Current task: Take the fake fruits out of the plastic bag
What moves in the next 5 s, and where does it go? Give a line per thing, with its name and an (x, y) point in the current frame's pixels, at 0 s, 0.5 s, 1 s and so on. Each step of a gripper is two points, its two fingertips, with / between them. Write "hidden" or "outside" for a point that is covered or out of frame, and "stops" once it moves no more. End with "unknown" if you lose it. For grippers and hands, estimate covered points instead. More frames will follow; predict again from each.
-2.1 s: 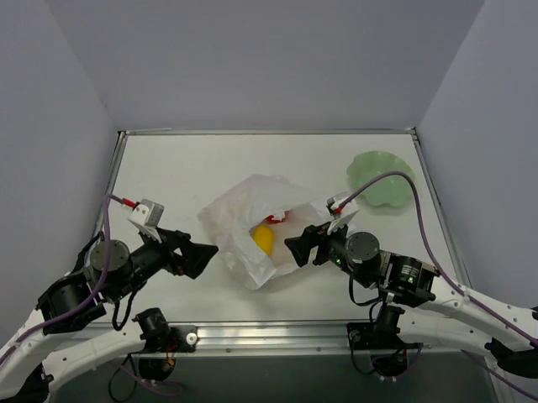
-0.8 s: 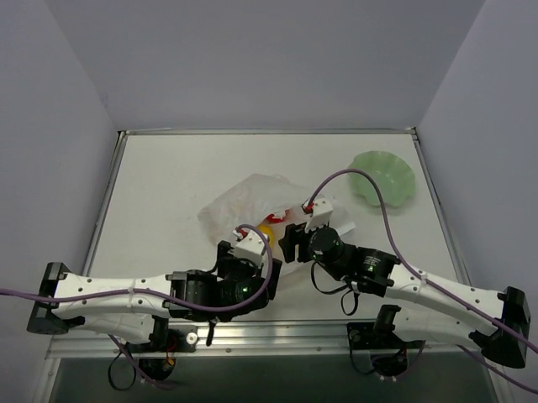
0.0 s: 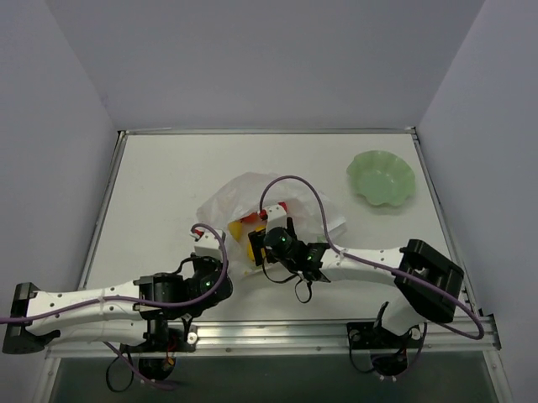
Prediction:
yellow mango: (258, 242) (258, 238) (278, 223) (312, 196) (345, 169) (367, 168) (379, 187) stops
robot's left gripper: (229, 262)/(229, 262) (230, 265)/(230, 265) (230, 265)/(230, 265) (231, 255)/(231, 255) (230, 236)/(230, 236) (236, 245)/(236, 245) (244, 244)/(244, 244) (241, 241)/(241, 241) (232, 238)/(232, 238) (235, 239)/(235, 239) (238, 239)/(238, 239)
robot's right gripper: (255, 249)/(275, 241) (248, 245)/(270, 236) (251, 236)/(268, 230) (244, 235)/(260, 226) (292, 185)/(311, 182) (375, 165)/(391, 174) (378, 175)/(395, 187) (349, 156)/(350, 156) (250, 232)/(252, 230) (259, 206)/(276, 194) (256, 210)/(276, 195)

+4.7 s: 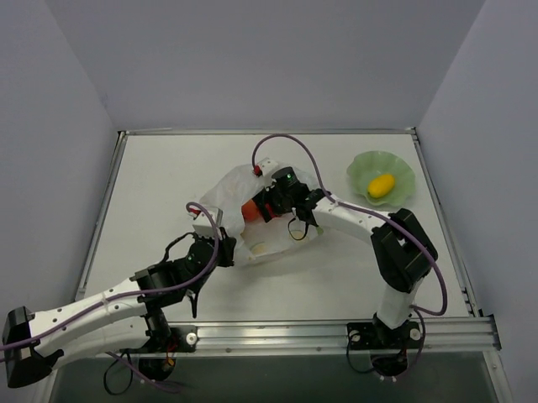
white plastic bag: (262, 214) (264, 213) (266, 212) (270, 210) (273, 211) (274, 212) (274, 213) (272, 214) (267, 215) (261, 215) (257, 213)
red apple: (272, 207) (270, 206) (271, 204) (268, 219) (343, 185) (380, 166) (374, 169) (371, 173) stops
orange-pink peach: (251, 210) (251, 211) (248, 210) (242, 208) (241, 208) (241, 209) (241, 209) (241, 209) (240, 212) hidden hidden
robot's left gripper: (236, 239)/(236, 239) (239, 239)/(239, 239) (240, 240)/(240, 240) (237, 227)/(237, 227) (237, 229)/(237, 229) (238, 233)/(238, 233) (238, 234)/(238, 234) (234, 234)/(234, 234) (219, 237)/(219, 237) (214, 242)/(214, 242) (216, 243)/(216, 243)
robot's right gripper: (260, 210)/(276, 198) (257, 212)/(275, 198) (257, 209)/(275, 196) (254, 235)/(272, 220) (358, 149)/(384, 156) (369, 165)/(388, 175) (365, 163)/(387, 175) (330, 164)/(332, 164) (241, 234)/(251, 229) (223, 214)/(249, 206) (227, 206)/(252, 202)

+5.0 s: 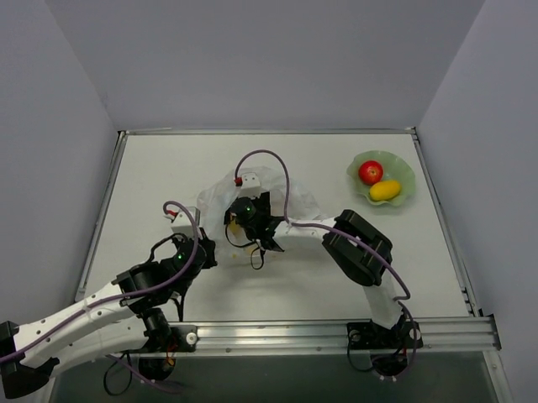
white plastic bag: (256, 213) (261, 213) (263, 214) (266, 215) (267, 216) (267, 217) (267, 217) (265, 217) (257, 218) (245, 219) (235, 215)
orange-pink peach: hidden hidden (257, 219) (318, 178) (380, 160) (398, 172) stops
yellow pear: (232, 222) (231, 224) (231, 225) (231, 225) (231, 225) (231, 225) (231, 225) (230, 225) (227, 225) (220, 223) (213, 220)
robot's left gripper: (215, 243)/(215, 243) (220, 241)/(220, 241) (228, 231)/(228, 231) (229, 232)/(229, 232) (235, 236)/(235, 236) (238, 239)/(238, 239) (237, 239)/(237, 239) (226, 238)/(226, 238) (212, 243)/(212, 243) (190, 243)/(190, 243) (189, 242)/(189, 242)
robot's right gripper: (228, 207)/(253, 203) (241, 209)/(259, 206) (249, 225)/(265, 217) (300, 147)/(319, 145) (383, 157)/(399, 167) (397, 162)/(410, 173) (389, 154)/(408, 170) (294, 166)/(296, 166) (234, 238)/(238, 236) (208, 225)/(232, 214) (218, 222)/(234, 214)

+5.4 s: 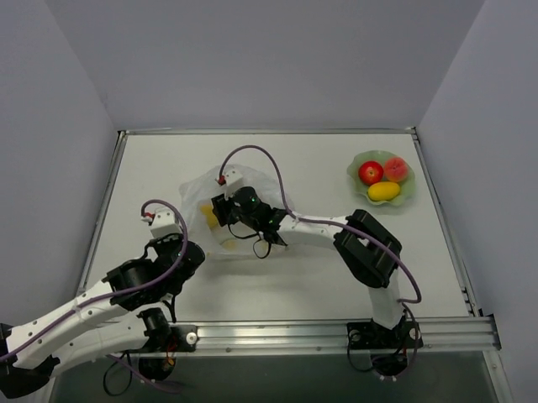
white plastic bag: (235, 214) (224, 210) (236, 216) (242, 213) (237, 213) (234, 212) (230, 212) (232, 212) (238, 212) (243, 218) (242, 207)
yellow pear: (210, 216) (206, 219) (210, 219) (214, 215) (214, 215) (214, 214) (211, 212) (212, 214) (218, 214) (217, 219) (215, 228)
robot's left gripper: (188, 242)/(188, 242) (188, 242)/(188, 242) (191, 242)/(191, 242) (201, 237)/(204, 236) (184, 230)/(202, 221) (193, 235)/(193, 235) (191, 237)/(191, 237) (190, 235)/(190, 235) (196, 221)/(196, 221) (203, 228)/(203, 228) (195, 214)/(195, 214)
robot's right gripper: (213, 211)/(223, 204) (201, 223)/(213, 211) (225, 225)/(228, 222) (230, 215)/(245, 208) (205, 207)/(227, 206) (202, 201)/(221, 205) (204, 198)/(212, 201) (211, 200)/(220, 202) (218, 205)/(229, 203) (217, 193)/(231, 191) (214, 214)/(226, 208)

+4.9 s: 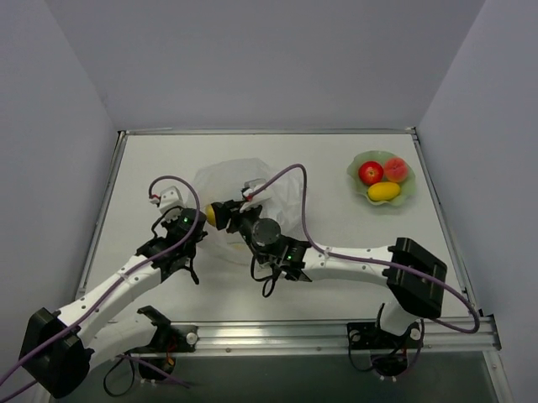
white plastic bag: (245, 210) (234, 201) (232, 209) (231, 219) (233, 221) (231, 221) (231, 221) (230, 222) (230, 233) stops
yellow pear: (217, 215) (209, 262) (223, 223) (264, 188) (390, 162) (389, 181) (374, 181) (369, 180) (365, 180) stops
robot's left gripper: (196, 223)/(196, 223) (185, 208)/(185, 208) (176, 219)/(176, 219) (177, 223)/(177, 223) (183, 234)/(205, 226) (189, 224)/(214, 221) (193, 227)/(218, 229) (172, 223)/(200, 227) (162, 228)/(191, 231) (149, 216)/(181, 218) (125, 230)/(157, 230)
robot's right gripper: (214, 201)/(227, 197) (203, 250)/(210, 242) (230, 199)/(235, 190) (253, 173)/(261, 170) (402, 149)/(413, 158) (396, 170)/(405, 177) (379, 166)/(388, 173) (373, 167)/(383, 174) (375, 154)/(396, 170) (367, 149)/(392, 161) (392, 194)/(419, 199)

